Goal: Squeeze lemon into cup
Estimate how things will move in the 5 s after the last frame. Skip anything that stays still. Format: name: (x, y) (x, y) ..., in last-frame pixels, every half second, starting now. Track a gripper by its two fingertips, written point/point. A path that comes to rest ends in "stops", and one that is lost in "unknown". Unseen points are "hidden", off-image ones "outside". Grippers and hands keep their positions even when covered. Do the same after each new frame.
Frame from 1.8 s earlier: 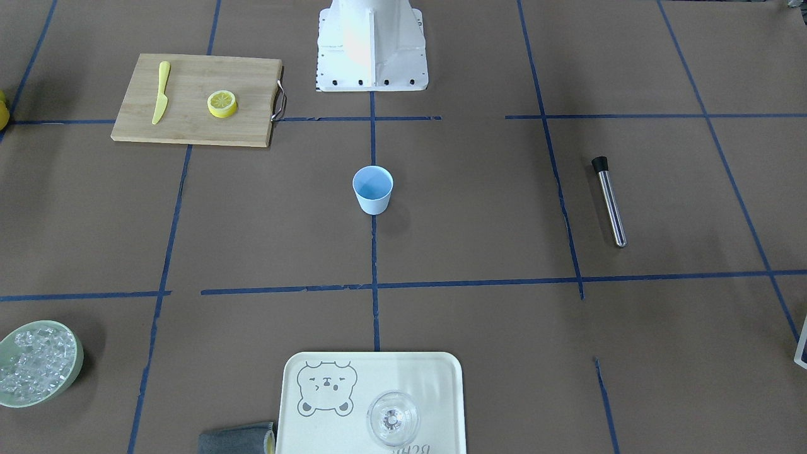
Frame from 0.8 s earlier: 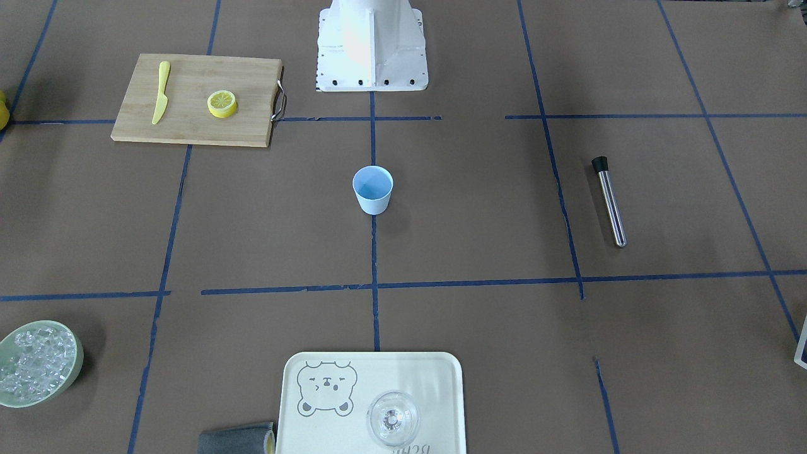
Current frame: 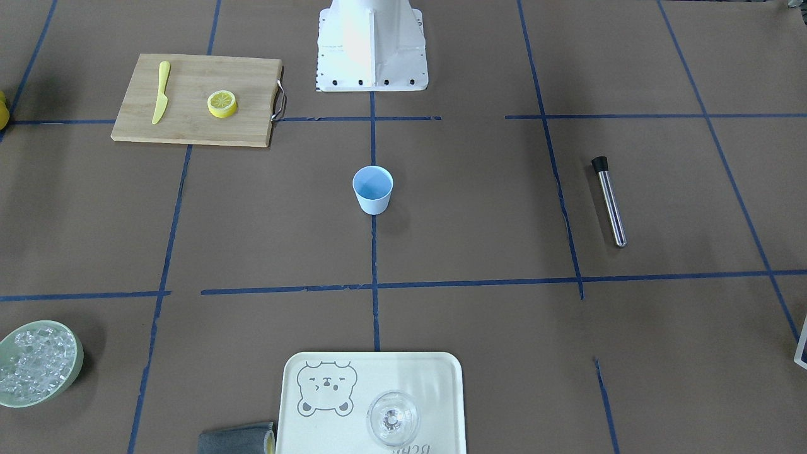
robot's right gripper: outside (15, 120)/outside (134, 98)/(85, 108) (209, 99)/(165, 103) (244, 100)/(203, 103) (246, 105)/(206, 107) (243, 108)/(203, 109) (243, 107)/(203, 108) (243, 106)/(204, 107) (238, 108)/(205, 109) (237, 104)/(214, 105)

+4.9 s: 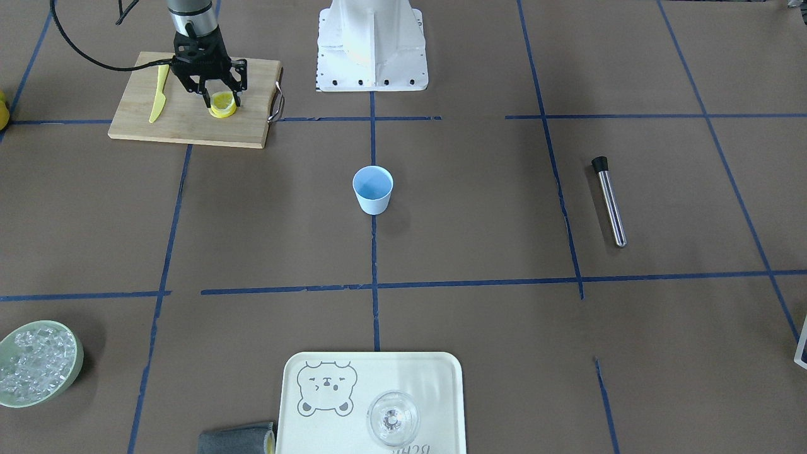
yellow lemon slice: (222, 101) (228, 93) (249, 96) (302, 123) (356, 150) (369, 165) (370, 171) (371, 177) (372, 186) (373, 193) (373, 193)
robot's right gripper: (237, 105)/(211, 106) (240, 88)/(221, 90) (271, 81)/(253, 81) (324, 92)/(306, 90) (372, 146)/(354, 143) (379, 168)/(362, 165) (376, 172)/(362, 169) (384, 175)/(358, 170) (396, 171)/(348, 162) (379, 170)/(328, 165) (242, 182)/(185, 187)

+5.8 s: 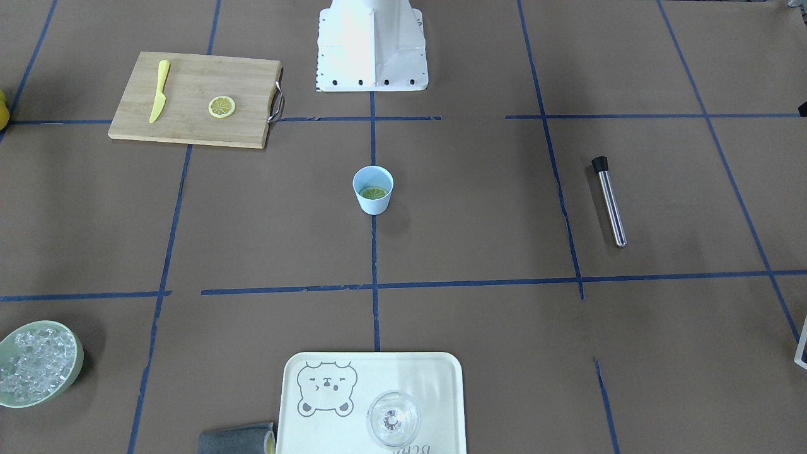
robot's left gripper: outside/(802, 113) outside/(796, 117) (797, 148)/(750, 142) (706, 167)/(660, 159) (640, 183)/(595, 174) (628, 191)/(583, 180) (616, 207)/(570, 197) (625, 231)/(580, 215) (643, 237)/(596, 227) (658, 229)/(616, 227) (655, 228)/(621, 229)

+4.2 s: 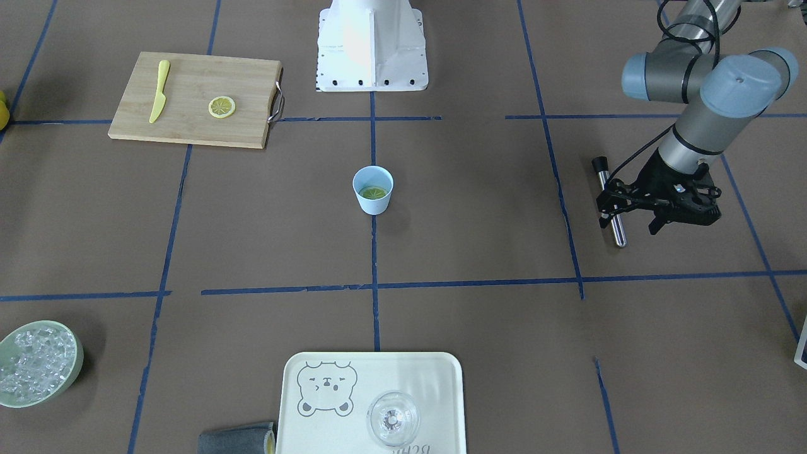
steel muddler with black tip: (610, 202) (610, 202) (610, 202) (610, 202) (597, 209) (576, 220) (552, 227) (484, 184) (416, 142) (380, 131) (373, 145)
robot's left gripper: (649, 232)/(603, 226) (660, 228)/(621, 228) (649, 228)/(616, 229) (630, 231)/(600, 231) (620, 232)/(604, 232) (608, 232)/(595, 230) (566, 258)/(550, 254) (498, 230)/(481, 220) (403, 147)/(390, 132) (372, 121)/(362, 105) (368, 138)/(359, 125)

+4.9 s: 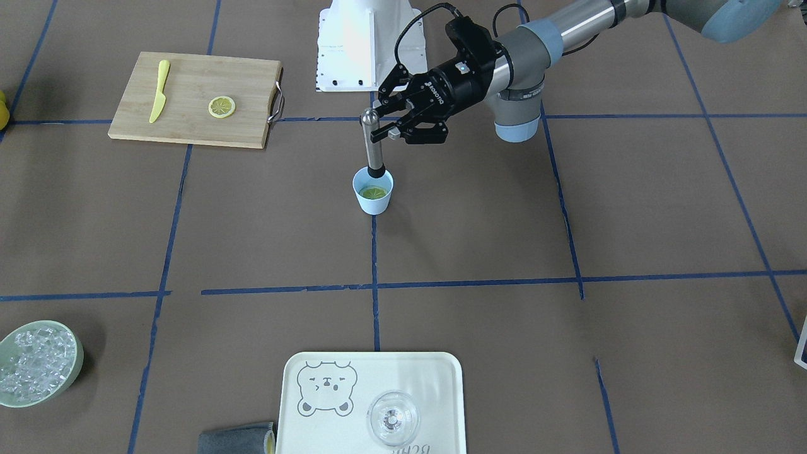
steel muddler with black tip: (373, 144) (372, 155) (369, 159) (365, 156) (360, 153) (377, 176) (439, 191) (522, 199) (579, 192) (607, 195) (614, 198)
robot's left gripper: (371, 139)/(361, 125) (363, 143)/(354, 130) (371, 167)/(362, 156) (363, 162)/(354, 151) (351, 143)/(342, 131) (363, 184)/(352, 172) (426, 224)/(413, 215) (521, 227)/(506, 222) (586, 220)/(571, 220) (622, 221)/(608, 223) (628, 225)/(605, 228)

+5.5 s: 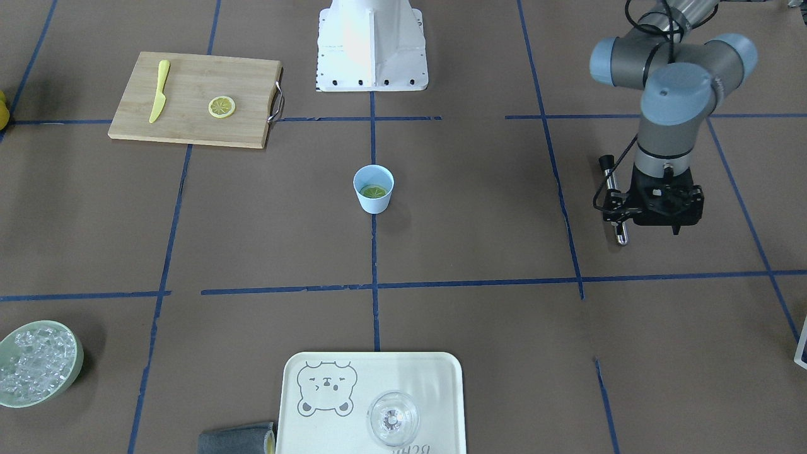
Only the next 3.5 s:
robot's left gripper: (663, 230)/(612, 232) outside/(771, 214) outside outside outside outside stops

